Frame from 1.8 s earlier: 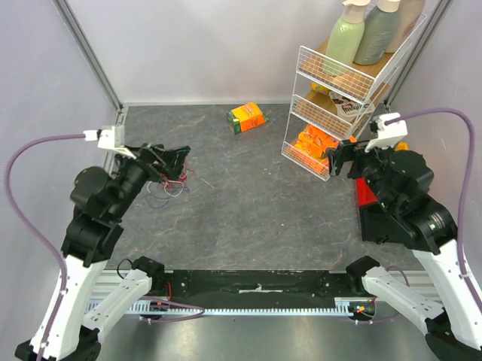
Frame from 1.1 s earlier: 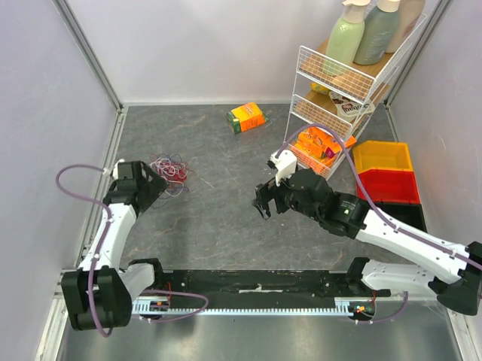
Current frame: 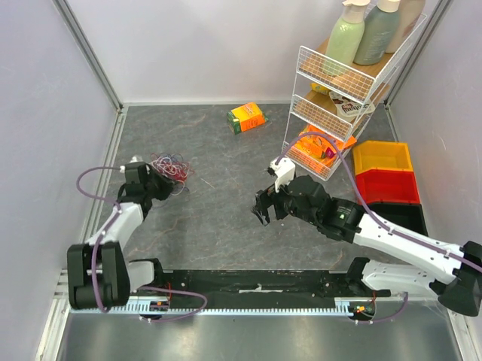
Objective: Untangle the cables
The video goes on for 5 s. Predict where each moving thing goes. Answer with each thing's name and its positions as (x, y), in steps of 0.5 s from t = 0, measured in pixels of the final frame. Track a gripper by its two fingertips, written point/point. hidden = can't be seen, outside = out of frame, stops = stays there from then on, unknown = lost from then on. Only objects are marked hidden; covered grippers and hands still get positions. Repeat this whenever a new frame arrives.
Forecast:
thin purple cable: (172, 173) (172, 173) (199, 181) (223, 192) (234, 210) (234, 210) (234, 210) (234, 210) (234, 210) (262, 193) (282, 174)
thin purple cable: (172, 169) (172, 169) (198, 179) (221, 191) (232, 208) (232, 208) (232, 208) (232, 208) (232, 208) (211, 204) (189, 198)
thin purple cable: (166, 188) (166, 188) (193, 190) (216, 197) (225, 217) (225, 217) (225, 217) (225, 217) (225, 217) (206, 212) (186, 205)
thin white cable: (169, 177) (169, 177) (193, 187) (214, 199) (224, 215) (224, 214) (224, 212) (224, 212) (223, 212) (211, 204) (196, 194)
thin white cable: (169, 168) (169, 168) (193, 180) (215, 193) (227, 205) (227, 205) (227, 203) (227, 203) (225, 202) (208, 198) (188, 192)
thin red cable: (174, 172) (174, 172) (200, 185) (222, 200) (232, 217) (232, 217) (232, 215) (232, 215) (231, 214) (213, 211) (192, 205)
robot's left gripper: (179, 182)/(179, 182) (169, 180)/(185, 165) (163, 173)/(167, 166) (213, 197)/(213, 197) (211, 211)/(222, 205) (218, 214)/(226, 210) (219, 213)/(225, 210) (217, 214)/(225, 210) (218, 214)/(222, 212) (208, 209)/(208, 209) (180, 198)/(180, 198)
robot's right gripper: (252, 209)/(272, 193) (248, 212)/(268, 196) (253, 210)/(273, 195) (251, 212)/(272, 198) (251, 211)/(260, 206) (249, 213)/(252, 211) (246, 206)/(254, 201) (246, 210)/(251, 207) (246, 208)/(246, 208) (286, 168)/(286, 168) (330, 155)/(330, 155)

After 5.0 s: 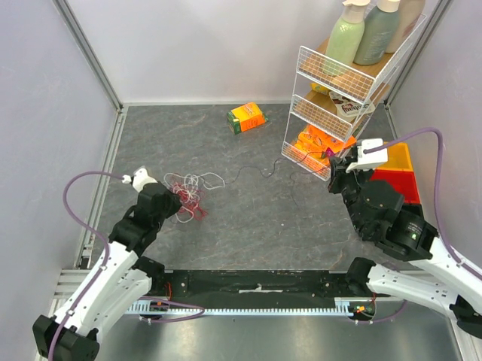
thin purple cable: (277, 171) (339, 169) (396, 173) (355, 186) (300, 188) hidden hidden (394, 149) (384, 147) (383, 152) (380, 155)
thin purple cable: (187, 196) (178, 203) (168, 206) (170, 200) (184, 195) (194, 194) (203, 197) (207, 199) stops
thin purple cable: (184, 203) (175, 209) (165, 214) (167, 212) (177, 207) (186, 206) (194, 209) (198, 211) stops
thin white cable: (194, 193) (196, 198) (189, 205) (174, 208) (185, 204) (193, 203) (201, 206) stops
thin white cable: (186, 190) (175, 199) (163, 205) (165, 202) (178, 195) (189, 193) (198, 196) (202, 199) stops
thin red cable: (188, 202) (180, 210) (171, 216) (170, 214) (178, 208) (187, 207) (194, 209) (199, 211) stops
robot's left gripper: (176, 196)/(176, 196) (163, 200)/(163, 200) (152, 207)/(152, 207) (161, 202)/(161, 202) (170, 197)/(170, 197) (179, 200)/(179, 200) (189, 202)/(189, 202) stops
robot's right gripper: (331, 156)/(331, 156) (402, 162)/(402, 162) (434, 169)/(434, 169) (355, 158)/(355, 158) (323, 176)/(323, 176) (379, 153)/(379, 153) (413, 125)/(413, 125) (418, 125)/(418, 125) (424, 127)/(424, 127) (420, 141)/(420, 141) (397, 162)/(397, 162)

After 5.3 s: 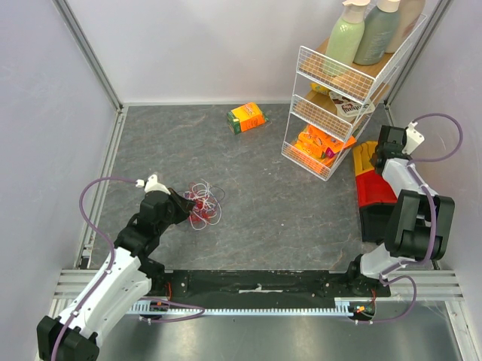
thin purple cable: (207, 199) (207, 203) (207, 205) (207, 205) (207, 205) (207, 205) (237, 197) (311, 170) (346, 159) (305, 178) (296, 196)
thin purple cable: (198, 211) (197, 217) (197, 220) (197, 220) (197, 220) (197, 220) (193, 219) (188, 219) stops
robot's left gripper: (193, 202)/(193, 202) (195, 205)/(201, 202) (190, 209)/(203, 202) (184, 213)/(197, 206) (186, 210)/(201, 202) (191, 210)/(204, 203) (191, 208)/(195, 206) (176, 202)/(178, 201) (161, 195)/(169, 189) (178, 197)/(191, 190) (180, 196)/(193, 189)
robot's right gripper: (381, 163)/(388, 169) (370, 150)/(391, 164) (297, 211)/(316, 209) (225, 225)/(237, 216) (220, 194)/(230, 185) (214, 188)/(214, 187) (245, 170)/(245, 170) (341, 143)/(341, 143) (375, 144)/(375, 144) (350, 153)/(350, 153) (320, 170)/(320, 170)

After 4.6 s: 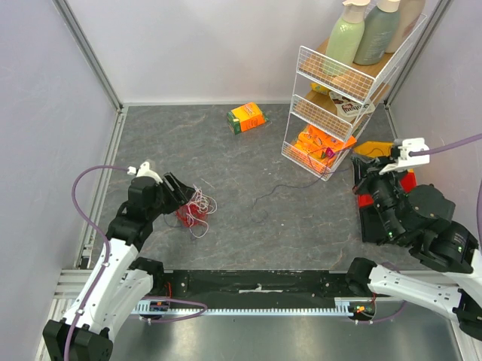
thin purple cable: (300, 179) (294, 203) (294, 210) (295, 208) (299, 211) (320, 199) (346, 181) (372, 164) (379, 160) stops
robot's left gripper: (180, 197)/(192, 190) (181, 197)/(194, 190) (185, 201)/(197, 194) (186, 202)/(198, 196) (188, 202)/(200, 196) (189, 202)/(201, 196) (196, 204)/(208, 200) (199, 204)/(211, 200) (188, 207)/(204, 200) (178, 214)/(190, 207) (188, 214)/(191, 212)
robot's right gripper: (350, 153)/(350, 153) (305, 186)/(305, 186) (310, 204)/(311, 204) (295, 210)/(319, 210) (302, 215)/(308, 217) (327, 196)/(327, 196) (392, 149)/(392, 149) (392, 154)/(392, 154) (383, 148)/(397, 161) (261, 213)/(275, 208) (207, 230)/(215, 219)

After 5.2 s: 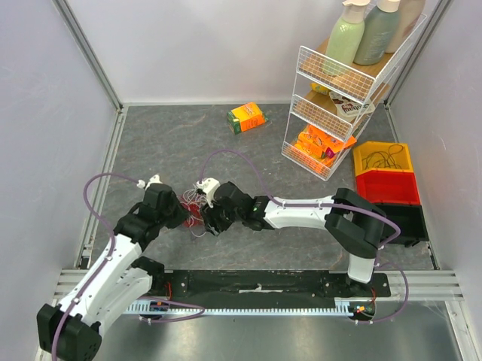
thin purple cable: (185, 218) (182, 188) (140, 103) (213, 156) (244, 199) (256, 227) (253, 223) (250, 223) (251, 225) hidden (369, 162)
thin white cable: (197, 211) (194, 207) (206, 202) (207, 210) stops
robot's left gripper: (189, 212)/(189, 212) (178, 173)/(178, 173) (94, 123)/(94, 123) (198, 128)/(198, 128) (258, 179)/(258, 179) (258, 210)/(270, 208) (215, 213)/(234, 210) (201, 216)/(221, 211) (184, 223)/(206, 214) (186, 219)/(207, 210) (189, 212)/(208, 204)
robot's right gripper: (205, 229)/(213, 219) (202, 212)/(202, 212) (229, 205)/(229, 205) (252, 192)/(271, 186) (294, 196)/(316, 193) (275, 215)/(294, 208) (266, 228)/(289, 221) (259, 235)/(278, 224) (263, 230)/(264, 230) (327, 178)/(327, 178) (377, 159)/(377, 159)

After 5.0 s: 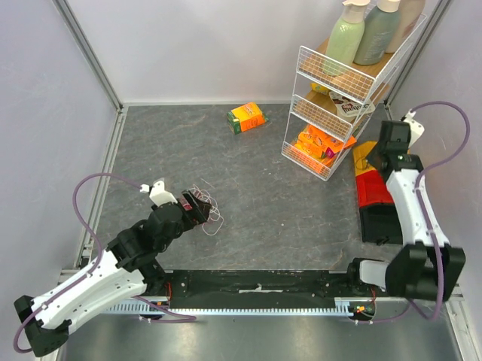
thin white cable: (207, 212) (207, 212) (207, 212) (207, 212) (207, 212) (206, 212) (210, 213) (242, 181) (310, 146) (271, 189) hidden
thin white cable: (201, 202) (201, 202) (201, 202) (201, 202) (201, 201) (200, 200) (202, 201) (212, 196) (218, 199) stops
thin red cable: (193, 211) (193, 211) (193, 211) (193, 211) (193, 211) (194, 211) (196, 210) (199, 197) (203, 192) stops
robot's left gripper: (189, 212)/(208, 204) (191, 211)/(210, 204) (192, 213)/(212, 206) (189, 212)/(211, 204) (181, 215)/(200, 205) (185, 220)/(202, 209) (187, 224)/(202, 214) (189, 217)/(201, 205) (188, 216)/(201, 203) (194, 209)/(209, 198) (207, 209)/(221, 200)
robot's right gripper: (376, 160)/(376, 160) (377, 150)/(377, 150) (381, 162)/(381, 162) (378, 161)/(390, 172) (288, 222)/(302, 219) (218, 225)/(229, 214) (225, 218)/(225, 218) (248, 191)/(248, 191) (315, 147)/(315, 147) (291, 180)/(291, 180) (377, 178)/(377, 178)

